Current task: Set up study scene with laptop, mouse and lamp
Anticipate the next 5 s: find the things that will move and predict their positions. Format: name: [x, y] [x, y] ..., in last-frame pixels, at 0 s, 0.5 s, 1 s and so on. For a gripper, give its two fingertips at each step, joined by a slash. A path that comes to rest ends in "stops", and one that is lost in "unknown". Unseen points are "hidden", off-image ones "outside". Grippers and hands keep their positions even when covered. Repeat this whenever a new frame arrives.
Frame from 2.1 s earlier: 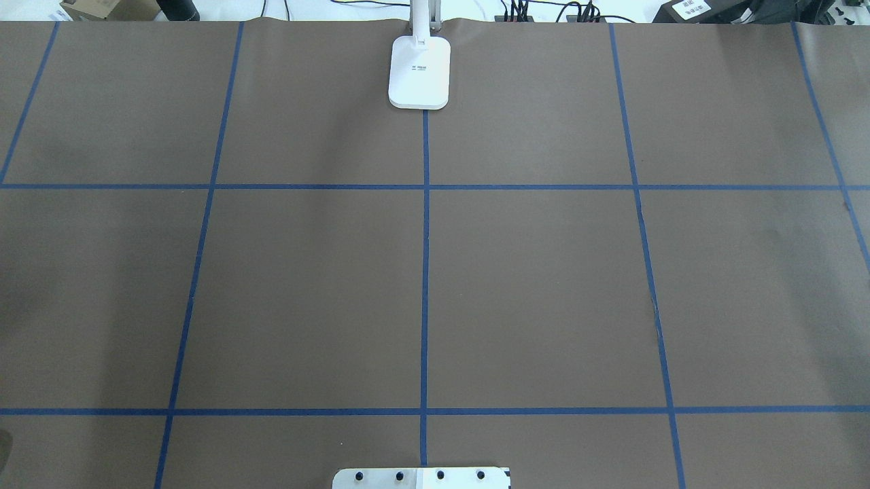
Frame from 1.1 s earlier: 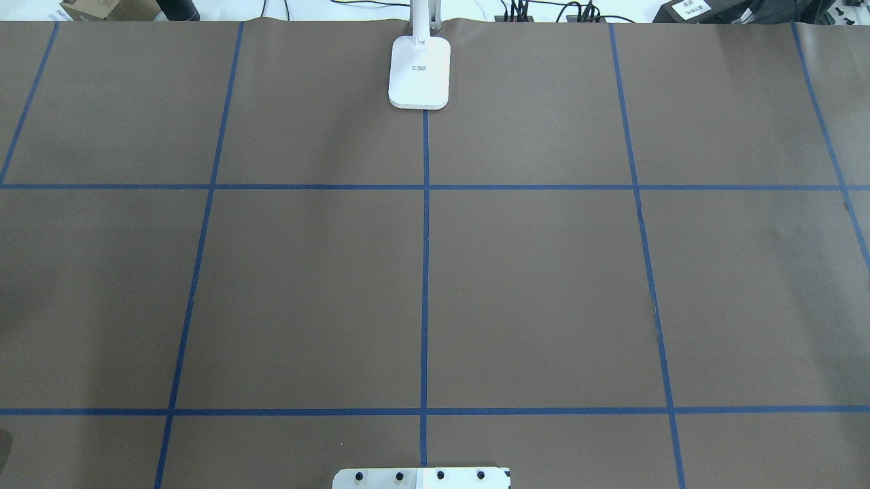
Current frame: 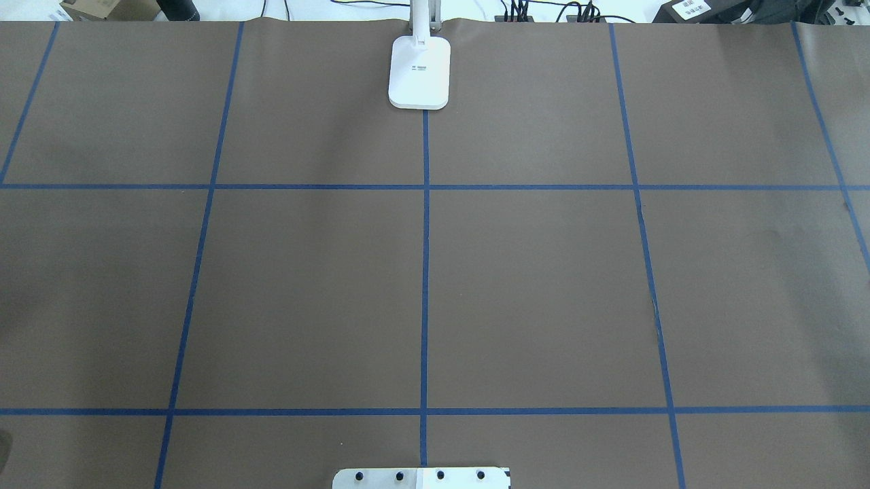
open gray laptop: hidden hidden hidden hidden hidden hidden [27, 240] [97, 258] [155, 278] [191, 278] [233, 264]
robot's left gripper: outside outside outside outside outside outside outside [36, 162]/[39, 159] [112, 190]/[115, 188] [167, 184]/[169, 181] [221, 173]/[222, 170]

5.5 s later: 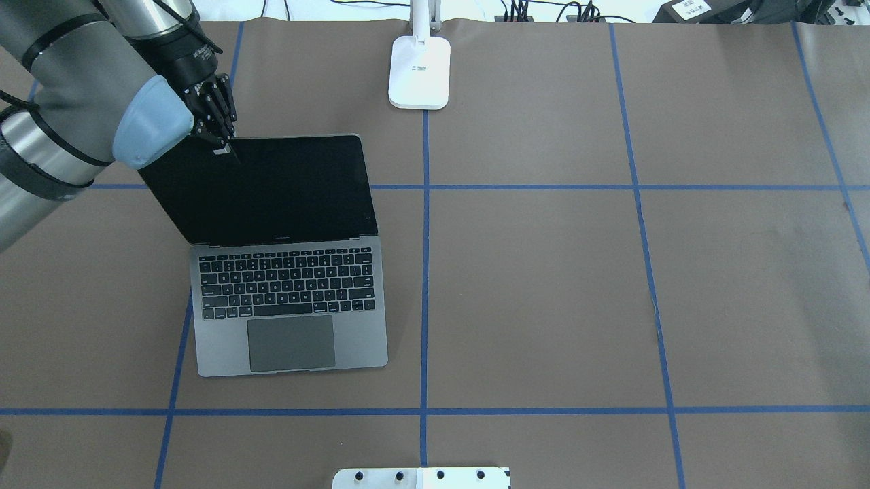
open gray laptop: [275, 250] [285, 241] [293, 236] [297, 240] stops
robot's left gripper: [235, 164]/[236, 161] [250, 153]/[252, 151] [257, 150]/[258, 148] [264, 164]/[270, 149] [263, 171]/[273, 141] [245, 169]/[263, 125] [229, 153]/[250, 104] [221, 157]/[250, 100] [215, 191]/[260, 138] [186, 209]/[247, 172] [165, 208]/[230, 179]

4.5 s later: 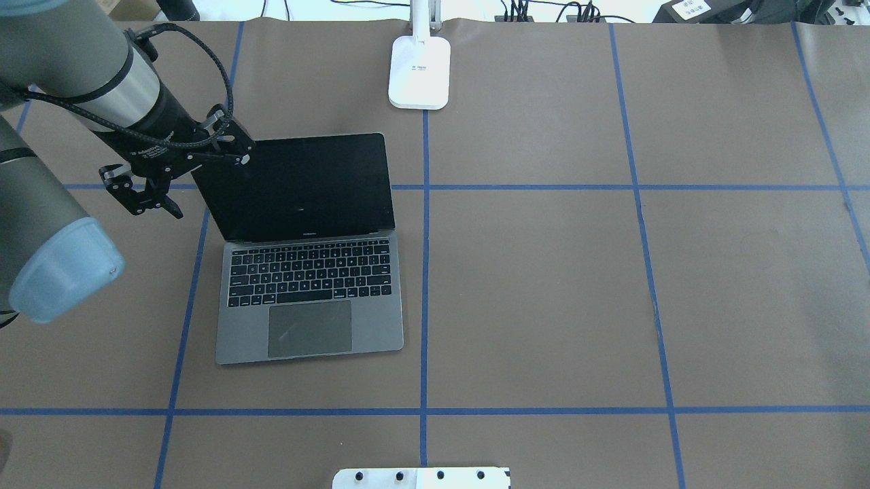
robot's left gripper: [184, 209]/[246, 173] [165, 207]/[230, 179] [164, 205]/[230, 178] [163, 201]/[229, 174] stops

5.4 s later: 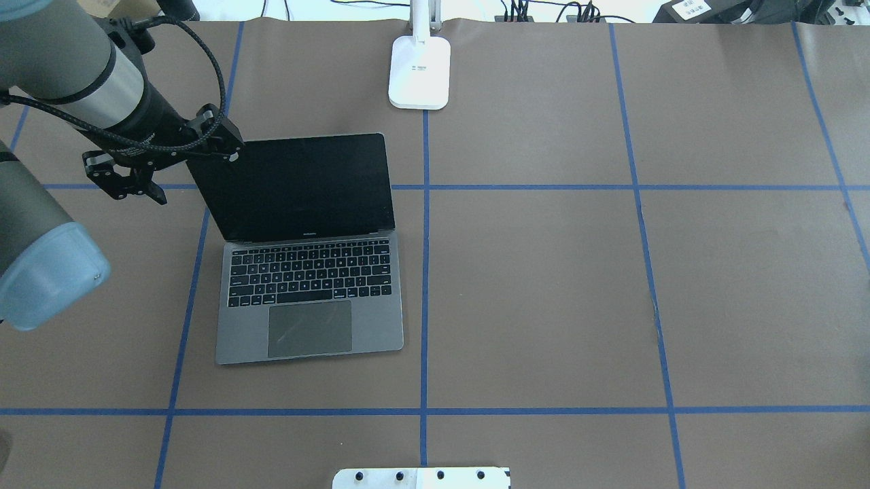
black mouse pad: hidden hidden hidden hidden [825, 271] [736, 256] [638, 267] [590, 269] [551, 272] [524, 283] [502, 288]
robot's left gripper: [166, 195]/[232, 170] [168, 195]/[234, 169] [165, 196]/[230, 170] [152, 191]/[218, 165] [109, 192]/[177, 172] [40, 175]/[113, 167] outside/[63, 160] outside/[41, 166] outside/[30, 165] outside/[19, 166] outside/[18, 171]
robot's right gripper: outside outside outside outside [849, 241]/[849, 241] [749, 226]/[749, 226] [649, 232]/[650, 232] [589, 232]/[590, 232] [554, 236]/[554, 236] [523, 258]/[523, 258] [498, 253]/[498, 253]

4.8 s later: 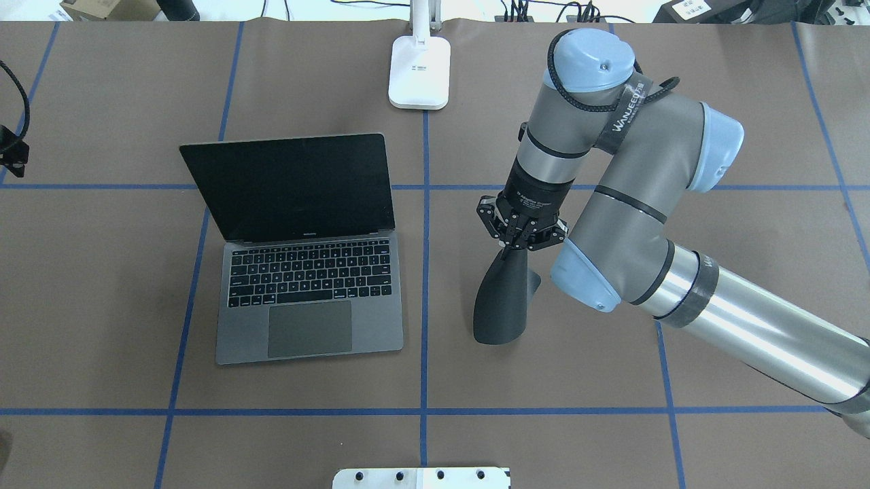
black mouse pad: [504, 292] [498, 281] [488, 270] stops
robot's left gripper: outside/[17, 170] outside/[17, 171] outside/[15, 170] outside/[15, 169] outside/[14, 169] outside/[12, 168] outside/[13, 167] outside/[13, 166] outside/[14, 165] outside/[9, 166] outside
robot's right gripper: [507, 258]/[507, 258] [486, 246]/[486, 246] [468, 233]/[468, 233] [460, 228]/[460, 228] [452, 227]/[452, 227] [450, 226]/[450, 226] [451, 223]/[456, 225] [439, 203]/[477, 216] [441, 186]/[488, 203] [455, 165]/[503, 183] [527, 151]/[574, 168]

